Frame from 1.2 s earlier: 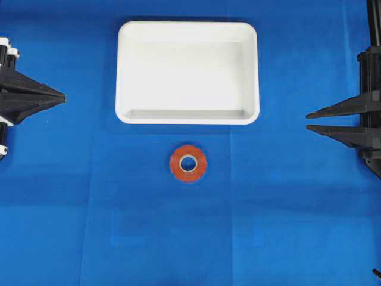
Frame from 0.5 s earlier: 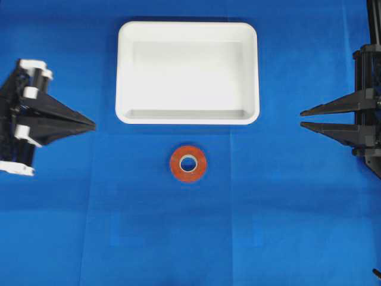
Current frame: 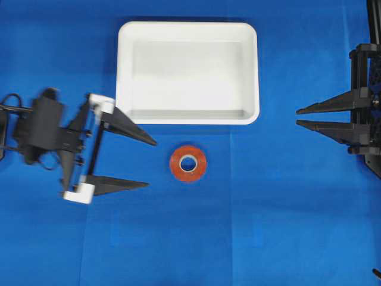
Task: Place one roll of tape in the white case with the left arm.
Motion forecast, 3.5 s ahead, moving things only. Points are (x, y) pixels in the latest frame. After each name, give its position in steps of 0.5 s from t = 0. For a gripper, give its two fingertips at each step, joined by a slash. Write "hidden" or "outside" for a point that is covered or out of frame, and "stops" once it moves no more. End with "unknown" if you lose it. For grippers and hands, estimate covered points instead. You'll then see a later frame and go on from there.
orange tape roll: (188, 163) (188, 163) (188, 163) (188, 164) (186, 159) (184, 129) (181, 100) (179, 75)
robot's left gripper: (157, 140)/(144, 190) (186, 157)/(180, 199) (189, 159)/(185, 197) (187, 167)/(185, 189) (184, 173)/(183, 186) (188, 125)/(187, 139) (184, 81)/(186, 94) (181, 74)/(184, 98)
robot's right gripper: (304, 106)/(304, 106) (302, 106)/(302, 106) (299, 108)/(299, 108) (299, 108)/(299, 108) (297, 109)/(297, 109) (296, 110)/(296, 110) stops

